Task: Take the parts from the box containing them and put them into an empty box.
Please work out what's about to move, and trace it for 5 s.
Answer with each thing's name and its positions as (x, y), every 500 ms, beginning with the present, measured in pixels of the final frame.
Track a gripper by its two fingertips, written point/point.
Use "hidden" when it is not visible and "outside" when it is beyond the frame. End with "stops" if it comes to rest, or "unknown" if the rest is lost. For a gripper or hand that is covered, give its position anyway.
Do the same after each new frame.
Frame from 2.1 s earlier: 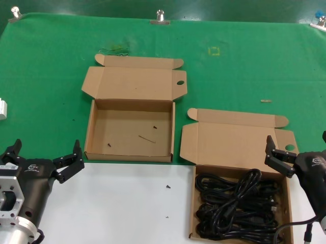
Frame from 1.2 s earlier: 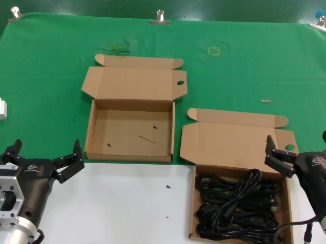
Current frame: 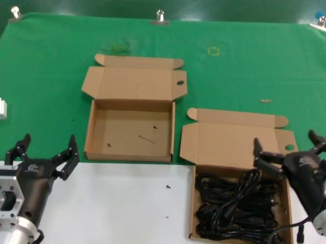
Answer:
bundled black power cord: (235, 202) (235, 202) (235, 202) (235, 202) (235, 202) (235, 202) (235, 202) (235, 202) (234, 201) (234, 203) (231, 197)
open cardboard box full of cords: (240, 175) (240, 175) (240, 175) (240, 175) (240, 175) (240, 175) (240, 175) (240, 175) (240, 175) (243, 175) (247, 177)
robot's left gripper: (33, 137)/(74, 138) (44, 134)/(66, 135) (51, 133)/(59, 133) (54, 133)/(57, 133) stops
robot's right gripper: (255, 142)/(307, 133) (223, 146)/(265, 110) (229, 198)/(237, 142) (258, 230)/(240, 177) (270, 243)/(239, 193) (256, 238)/(227, 191) (250, 231)/(224, 186) (247, 228)/(225, 189) (238, 221)/(224, 195) (233, 216)/(227, 206) (229, 209)/(226, 203)

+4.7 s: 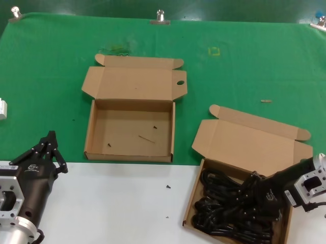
bundled black power cord: (235, 205) (228, 192) (211, 162) (191, 132) (153, 115) (131, 113) (130, 112) (130, 110) (130, 108) (133, 110) (133, 116)
robot's right gripper: (232, 216)/(228, 209) (226, 200)/(223, 194) (209, 159)/(208, 152) (187, 138)/(186, 131) (149, 121)/(149, 115) (127, 119)/(128, 113) (129, 131)/(130, 125) (127, 127)/(128, 121) (127, 109)/(129, 103) (128, 115)/(129, 108) (131, 126)/(132, 120)

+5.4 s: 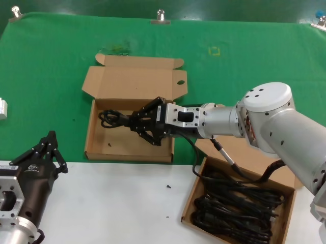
bundled black power cord: (131, 121) (130, 120) (130, 119) (130, 119) (131, 121) (135, 126) (137, 129) (139, 131) (140, 133) (141, 135) (140, 136)
robot's right gripper: (128, 127)/(129, 121) (127, 126)/(128, 119) (127, 126)/(128, 119) (127, 126)/(128, 119) (127, 126)/(128, 120) (133, 133)/(133, 127) (134, 136)/(135, 130) (133, 138)/(134, 133) (134, 139)/(135, 133) (134, 142)/(136, 129) (134, 149)/(138, 123)

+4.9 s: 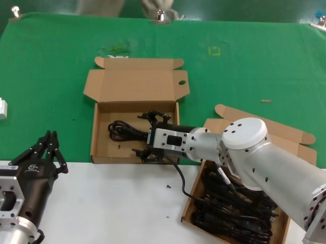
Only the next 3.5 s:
bundled black power cord: (141, 135) (140, 142) (139, 149) (139, 153) stops
open cardboard box with small scraps: (137, 111) (138, 117) (139, 123) (140, 127) stops
robot's left gripper: (53, 133)/(57, 133) (47, 133)/(63, 134) (36, 136)/(72, 137) (28, 138)/(77, 140) (25, 140)/(79, 141) stops
robot's right gripper: (134, 147)/(138, 125) (130, 160)/(138, 124) (119, 172)/(141, 132) (129, 166)/(162, 133) (163, 155)/(203, 132) (216, 145)/(263, 133) (257, 141)/(309, 135) (257, 141)/(309, 135)

